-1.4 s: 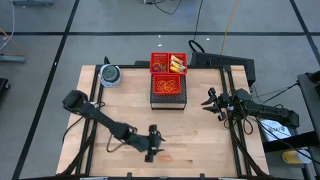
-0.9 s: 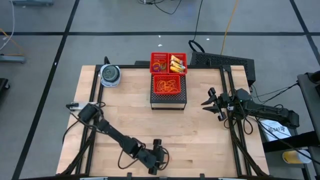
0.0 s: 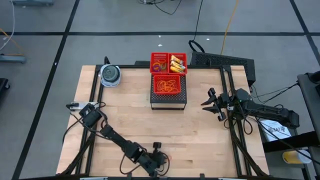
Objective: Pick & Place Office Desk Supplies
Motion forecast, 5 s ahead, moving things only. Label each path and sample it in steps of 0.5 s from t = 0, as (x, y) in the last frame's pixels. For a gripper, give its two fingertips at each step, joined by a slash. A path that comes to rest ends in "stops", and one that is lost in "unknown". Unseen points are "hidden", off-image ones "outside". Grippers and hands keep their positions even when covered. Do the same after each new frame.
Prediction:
orange rubber band: (165, 159) (167, 156) (175, 145) (169, 122) (167, 101) (165, 83) (163, 83) (161, 86) stops
robot's left gripper: (164, 157)/(164, 161) (167, 155)/(167, 155) (174, 144)/(174, 144) (168, 125)/(168, 125) (166, 95)/(166, 95) (165, 85)/(165, 85) (163, 80)/(166, 84) (157, 86)/(158, 94) (117, 84)/(120, 92) (123, 91)/(123, 99) (125, 93)/(126, 101)

